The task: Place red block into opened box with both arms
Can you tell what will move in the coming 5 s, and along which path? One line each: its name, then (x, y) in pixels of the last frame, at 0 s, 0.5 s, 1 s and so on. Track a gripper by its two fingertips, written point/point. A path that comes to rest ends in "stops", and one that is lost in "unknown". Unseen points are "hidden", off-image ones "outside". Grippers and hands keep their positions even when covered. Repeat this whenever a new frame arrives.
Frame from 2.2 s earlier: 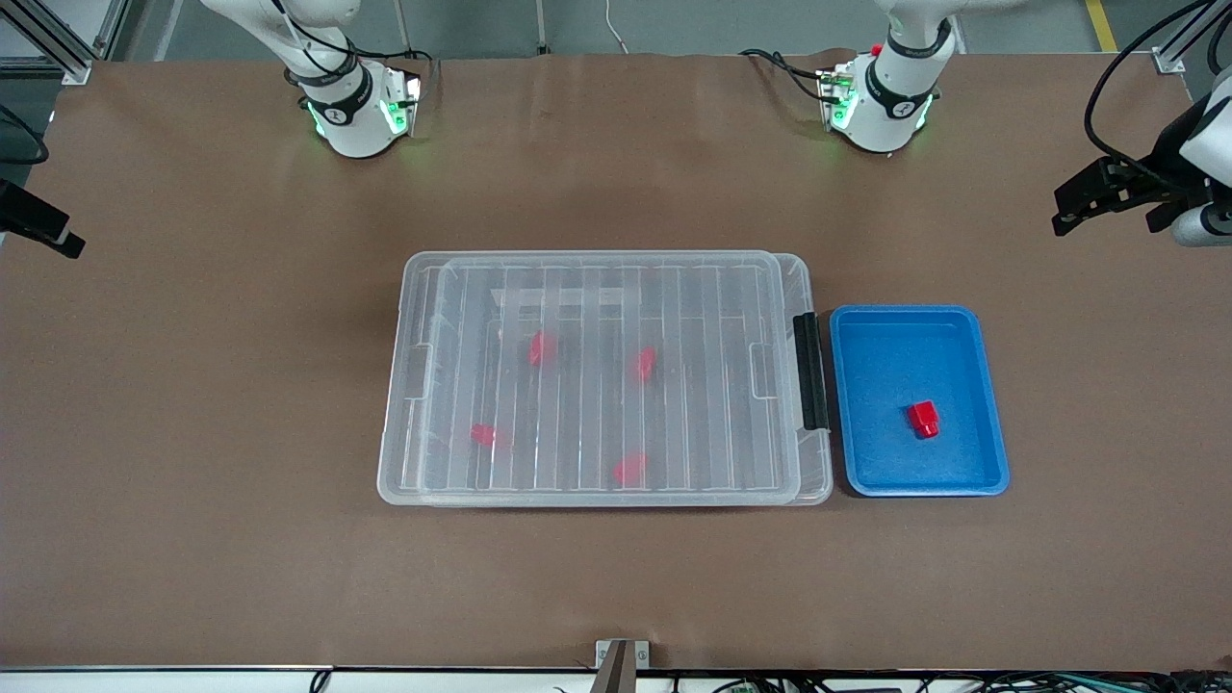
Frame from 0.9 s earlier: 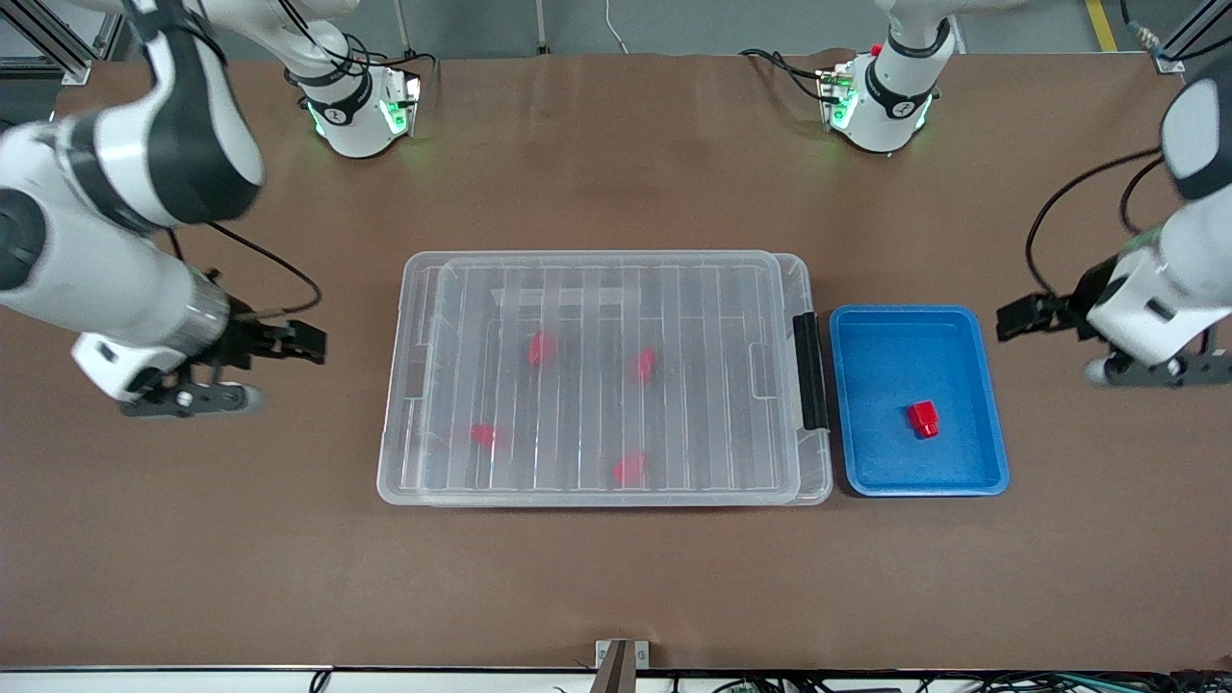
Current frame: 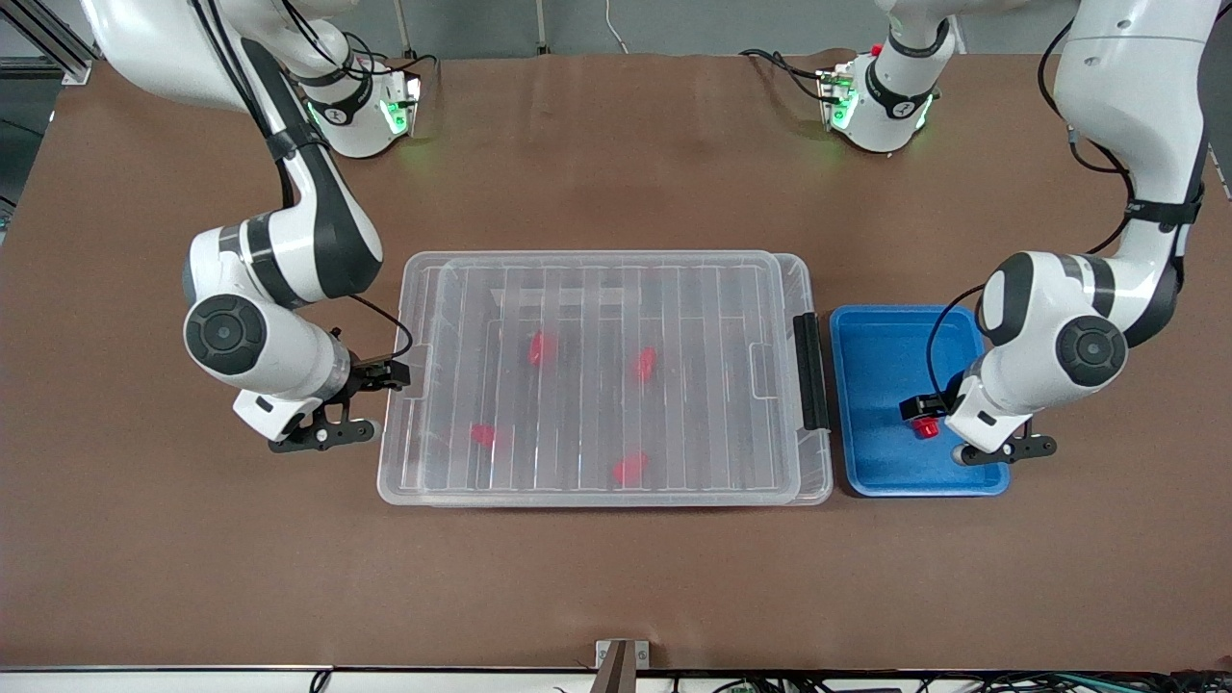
red block: (924, 418) (924, 418) (923, 420) (919, 425) (913, 428) (885, 414) (814, 390) hidden hidden hidden hidden
clear plastic box lid: (591, 375) (591, 375) (588, 375) (572, 376) (533, 376) (502, 374) (466, 372) (449, 372) stops
robot's left gripper: (910, 415)/(960, 409) (904, 422)/(949, 414) (906, 423)/(935, 416) (907, 423)/(926, 419) (901, 427)/(921, 423) (881, 410)/(904, 407) (792, 376)/(814, 373) (744, 380)/(765, 377) (719, 379)/(739, 376) (702, 377)/(722, 376) (695, 389)/(734, 387)
robot's right gripper: (336, 393)/(396, 384) (337, 393)/(398, 382) (339, 393)/(399, 382) (325, 399)/(385, 385) (289, 405)/(349, 388) (255, 402)/(314, 384) (215, 399)/(275, 380) (202, 397)/(262, 378) (176, 399)/(241, 380) (86, 372)/(165, 368) (5, 271)/(86, 279)

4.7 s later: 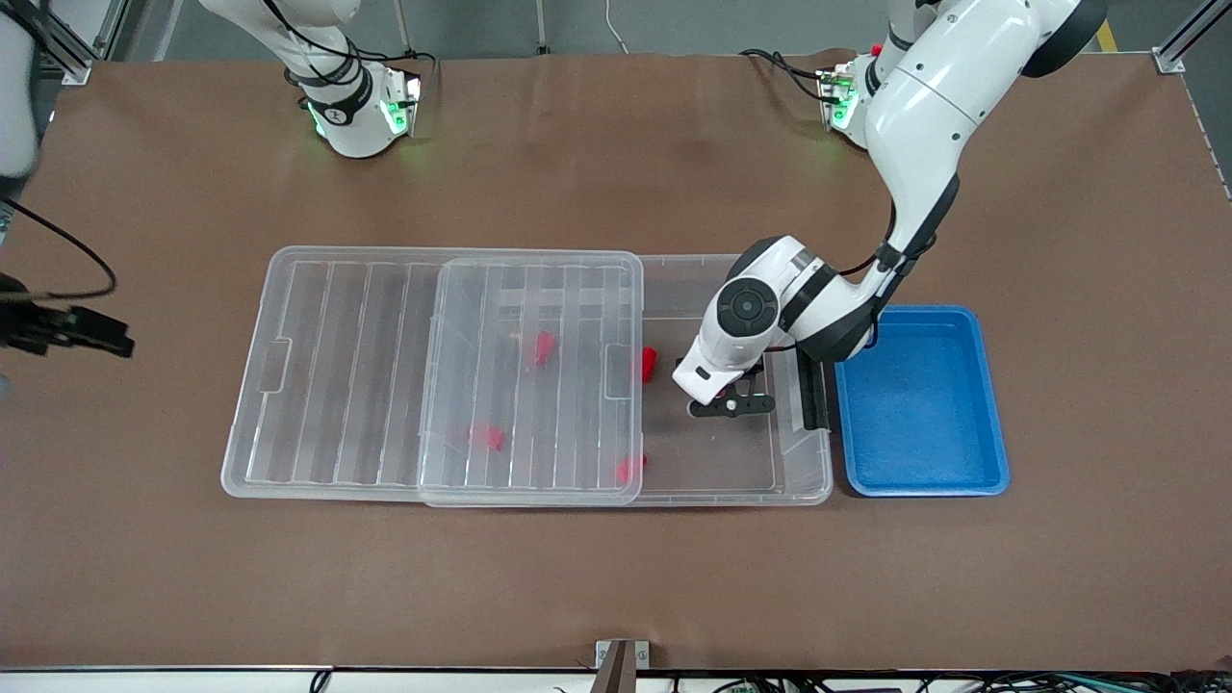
clear plastic box lid: (443, 372) (443, 372) (443, 372) (443, 372) (443, 372) (443, 372) (443, 372) (446, 372) (468, 373) (511, 373) (549, 375)
robot's left gripper: (701, 378)/(722, 376) (699, 392)/(752, 389) (794, 382)/(866, 375) (861, 311)/(942, 302) (982, 264)/(1067, 259) (1053, 218)/(1140, 217) (1046, 217)/(1133, 216) (1045, 227)/(1131, 225) stops
robot's right gripper: (49, 346)/(128, 348) (12, 262)/(91, 269) (31, 276)/(106, 285) (21, 312)/(97, 311) (124, 363)/(156, 360) (198, 363)/(198, 363) (222, 366)/(223, 366) (242, 365)/(243, 365) (275, 361)/(276, 361) (315, 364)/(315, 364) (355, 366)/(355, 366)

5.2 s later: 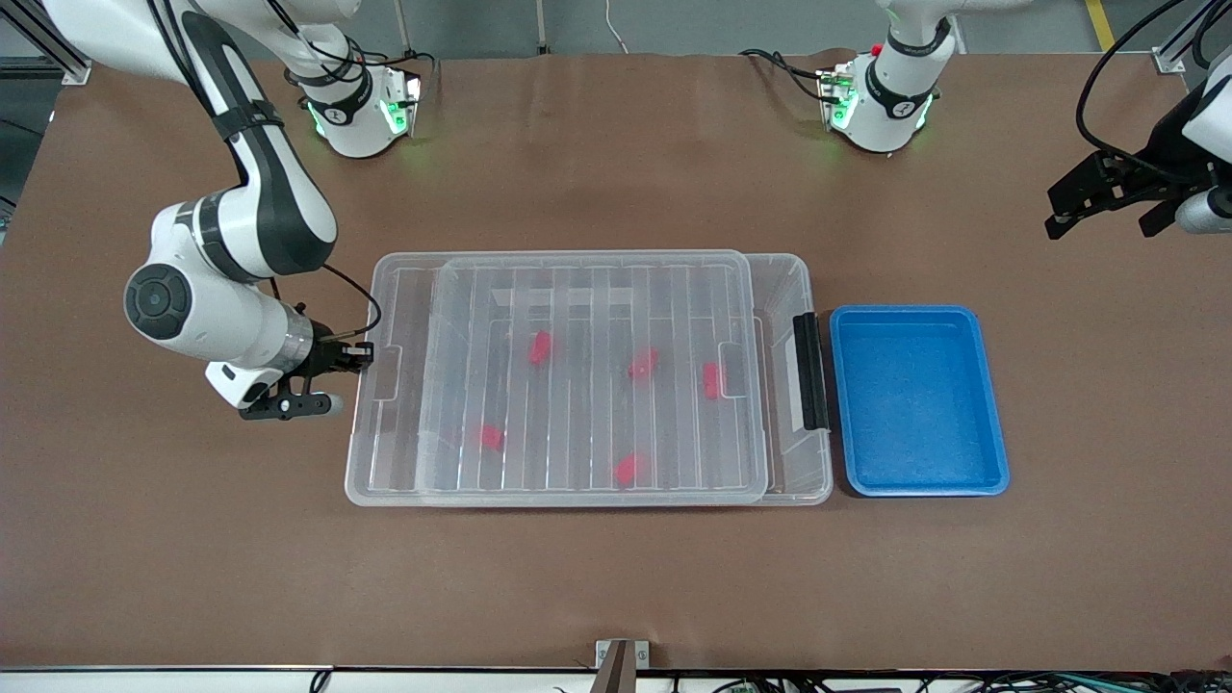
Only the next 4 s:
clear plastic box lid: (560, 375) (576, 375) (586, 375) stops
robot's right gripper: (363, 367)/(364, 367) (378, 368)/(379, 368) (390, 370)/(391, 369) (391, 370)/(392, 370) (385, 371)/(395, 370) (237, 373)/(291, 376) (59, 317)/(127, 332) (6, 218)/(79, 235) (22, 233)/(93, 250)

